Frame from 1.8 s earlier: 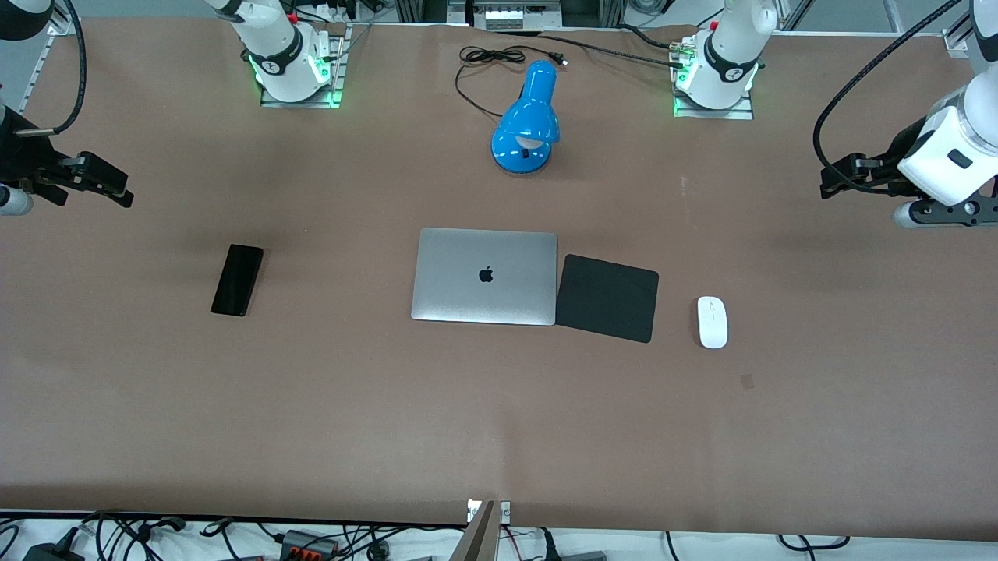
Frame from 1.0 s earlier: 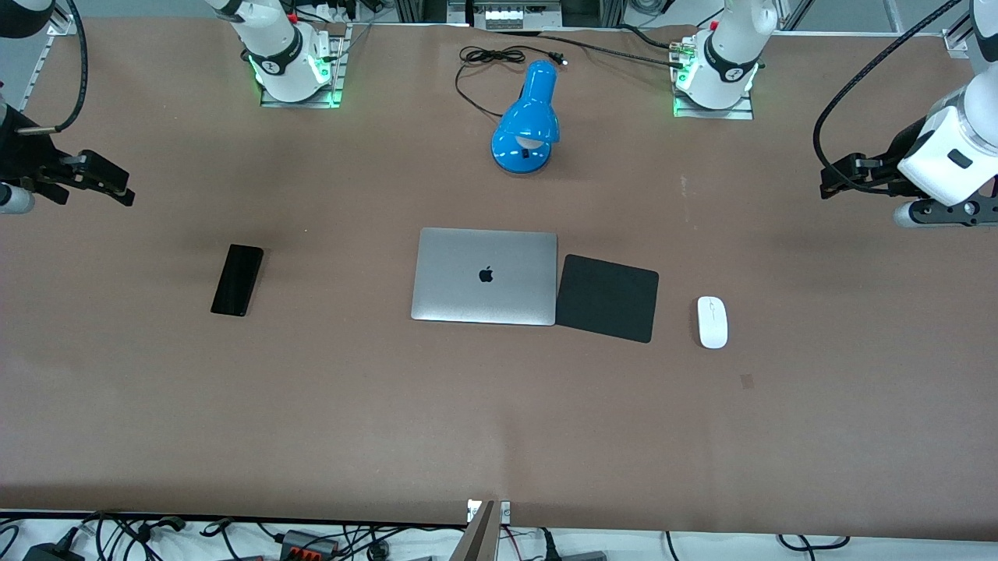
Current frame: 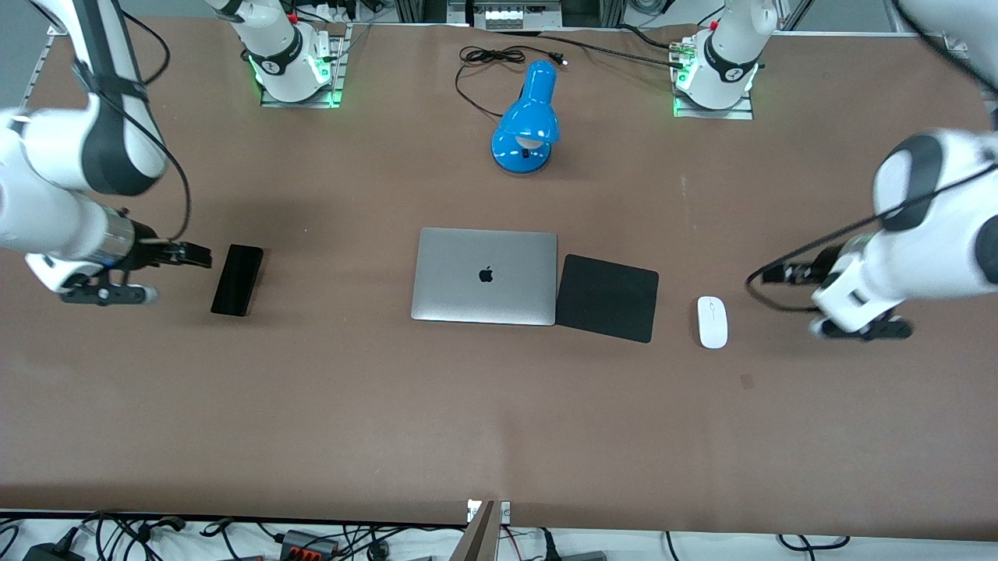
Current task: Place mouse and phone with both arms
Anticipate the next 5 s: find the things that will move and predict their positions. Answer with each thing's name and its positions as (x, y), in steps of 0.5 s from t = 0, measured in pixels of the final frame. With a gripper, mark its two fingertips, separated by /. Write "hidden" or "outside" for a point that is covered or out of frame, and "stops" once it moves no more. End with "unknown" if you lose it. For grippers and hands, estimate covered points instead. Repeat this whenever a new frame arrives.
black phone: (237, 280) (237, 280) (237, 280) (237, 280) (237, 280) (237, 280) (239, 280) (241, 279) (267, 275) (325, 273) (364, 273)
robot's left gripper: (764, 278)/(814, 278) (707, 317)/(750, 319) (695, 322)/(737, 326) (687, 322)/(727, 327) (687, 322)/(728, 326) (689, 322)/(729, 326) (693, 323)/(724, 326) (692, 323)/(718, 326) (627, 305)/(654, 308) (606, 293)/(632, 296) (604, 293)/(630, 295)
robot's right gripper: (161, 262)/(208, 263) (194, 272)/(236, 275) (202, 274)/(241, 280) (210, 279)/(248, 287) (212, 280)/(249, 289) (220, 280)/(256, 288) (224, 281)/(255, 288) (225, 279)/(255, 286) (243, 277)/(276, 282) (310, 273)/(343, 277) (352, 274)/(383, 278)

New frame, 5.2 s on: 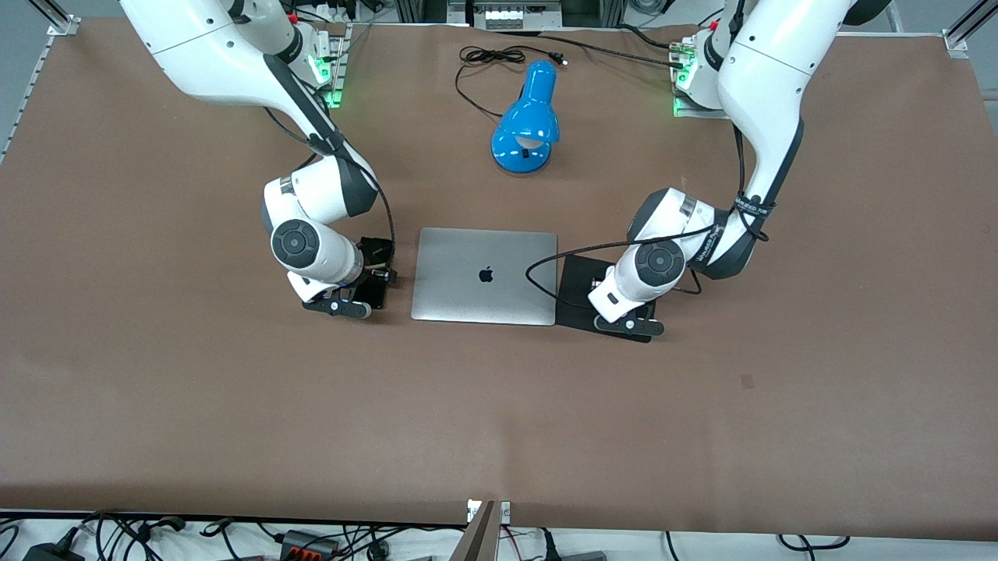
robot's left gripper: (603, 292)/(629, 295) (598, 296)/(639, 300) (670, 294)/(720, 291) (765, 293)/(820, 290) (815, 240)/(877, 235) (809, 219)/(867, 213) (811, 215)/(870, 209) (811, 210)/(871, 205) (810, 209)/(870, 204) (808, 207)/(868, 202) (803, 196)/(865, 192)
robot's right gripper: (354, 274)/(385, 279) (358, 277)/(388, 283) (365, 277)/(396, 282) (357, 281)/(396, 288) (298, 290)/(347, 294) (191, 285)/(246, 290) (64, 280)/(126, 284) (39, 249)/(103, 251) (65, 210)/(127, 211) (73, 191)/(134, 191) (59, 190)/(119, 192)

